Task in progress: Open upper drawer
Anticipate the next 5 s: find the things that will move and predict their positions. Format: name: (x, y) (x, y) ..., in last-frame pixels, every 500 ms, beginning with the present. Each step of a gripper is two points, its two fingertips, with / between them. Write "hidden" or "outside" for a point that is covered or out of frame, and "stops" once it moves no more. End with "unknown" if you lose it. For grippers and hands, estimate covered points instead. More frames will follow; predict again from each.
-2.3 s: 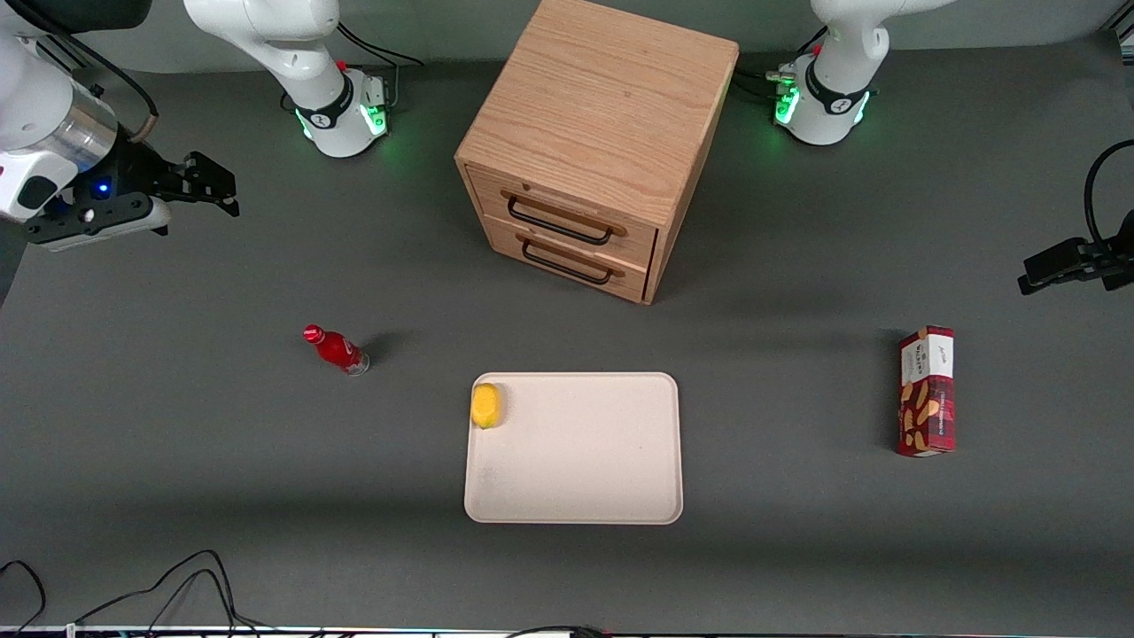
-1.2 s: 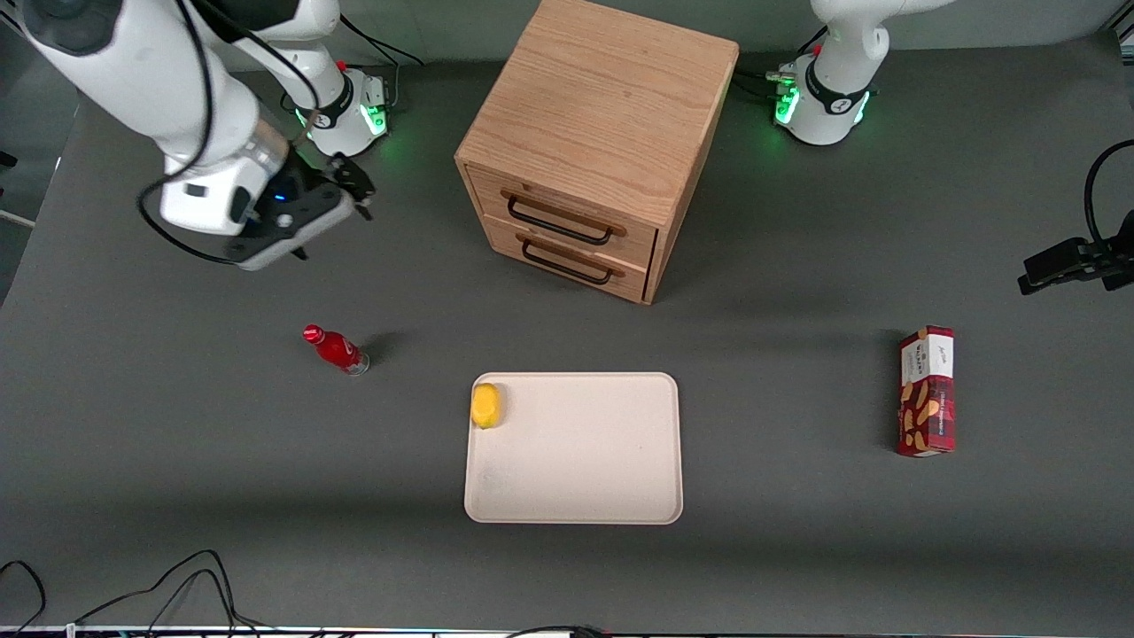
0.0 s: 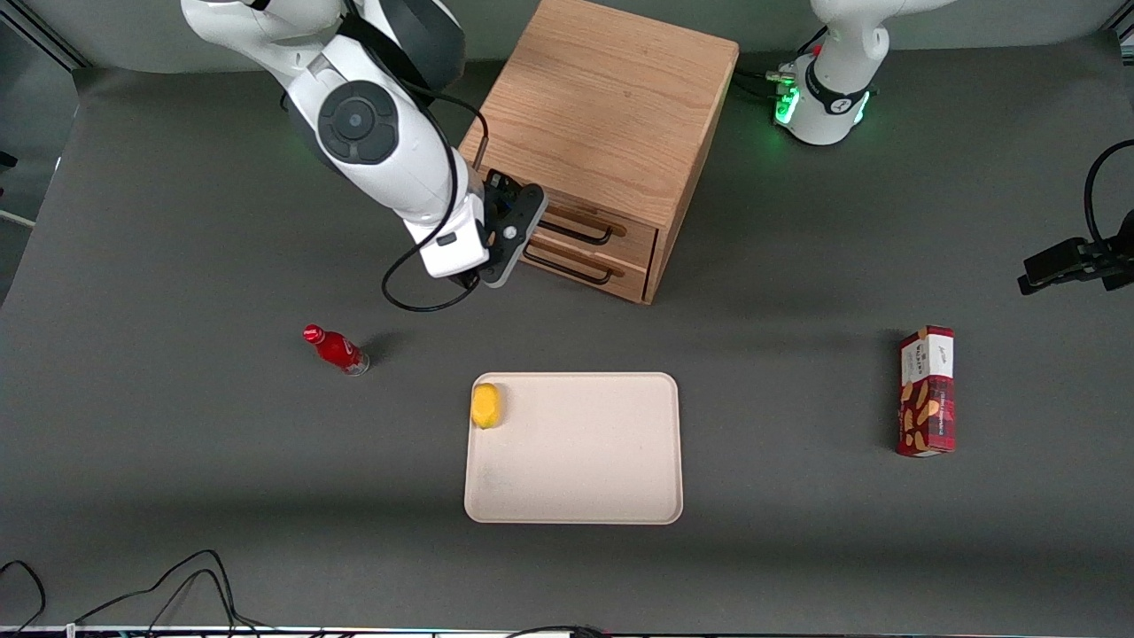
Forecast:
upper wooden drawer: (590, 159) (590, 159) (590, 159) (590, 159) (590, 160) (588, 163) (587, 166) (582, 175) (578, 185) (572, 197) (565, 213)
gripper: (488, 272)/(518, 218) (503, 275)/(531, 223) (519, 275)/(546, 224) (531, 272)/(557, 222) (532, 273)/(558, 223) (535, 278)/(561, 228) (534, 293)/(560, 244) (529, 302)/(556, 254) (525, 314)/(553, 265) (515, 330)/(545, 282) (506, 348)/(538, 300)

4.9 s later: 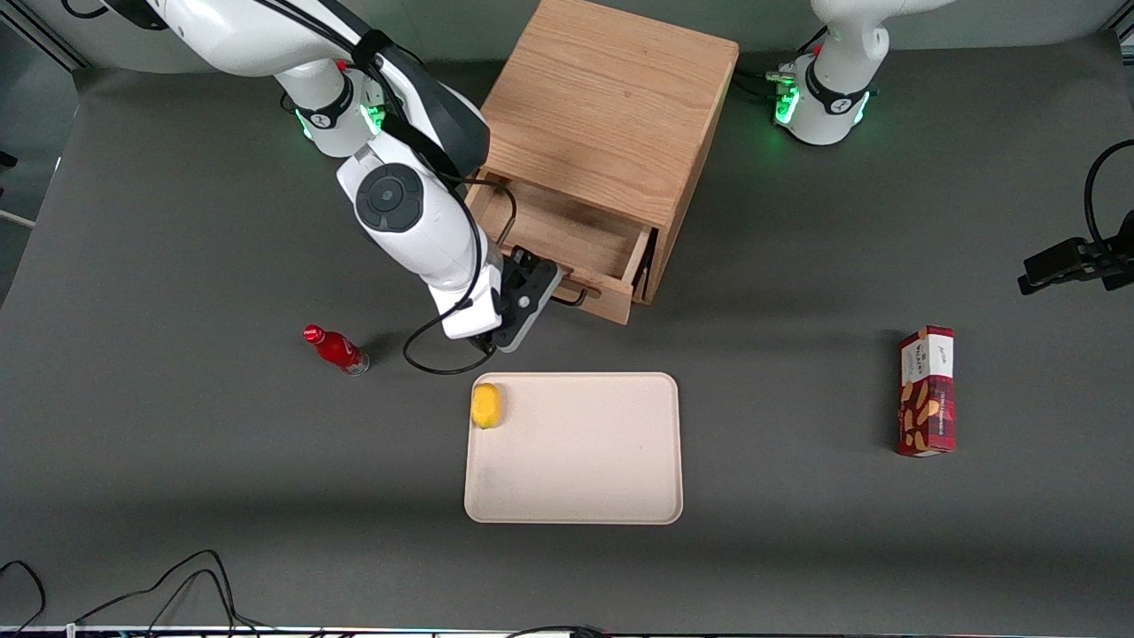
upper wooden drawer: (567, 209) (561, 224) (555, 233) (551, 241) (543, 254) (536, 268) (528, 278) (520, 282) stops
gripper: (508, 342)/(540, 294) (499, 360)/(532, 313) (492, 371)/(526, 324) (484, 379)/(518, 332) (472, 395)/(509, 348) (462, 411)/(501, 364) (456, 419)/(495, 372) (421, 423)/(465, 376) (407, 413)/(453, 365) (315, 357)/(373, 314) (225, 268)/(292, 250)

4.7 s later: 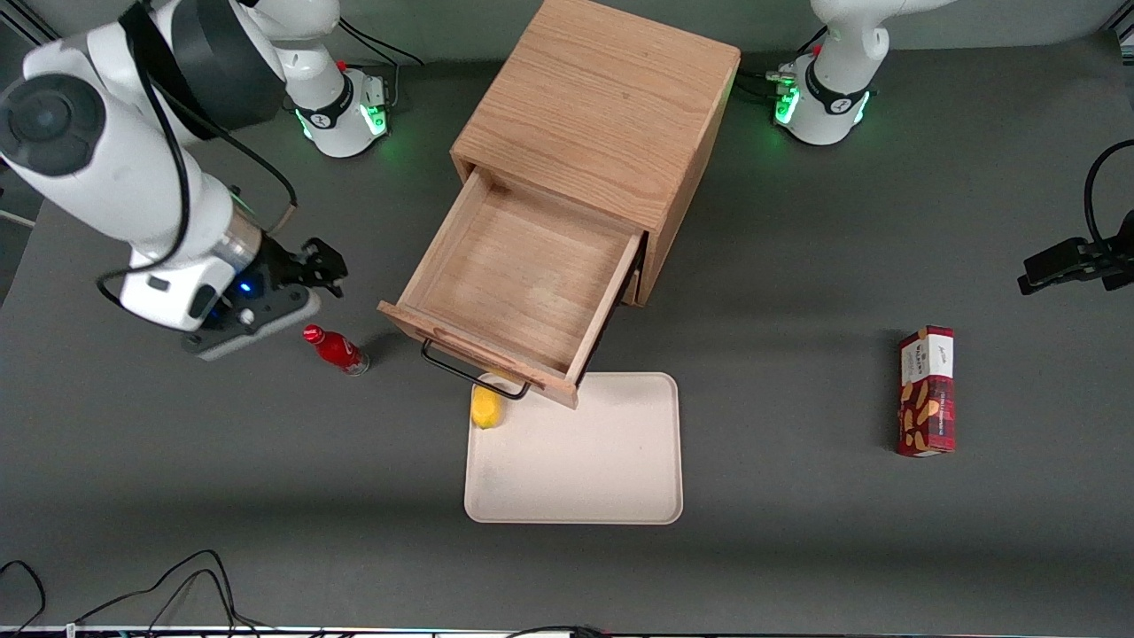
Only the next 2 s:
gripper: (273, 324)/(338, 294) (182, 242)/(252, 229) (161, 225)/(226, 219) (149, 229)/(213, 224) (146, 232)/(215, 225)

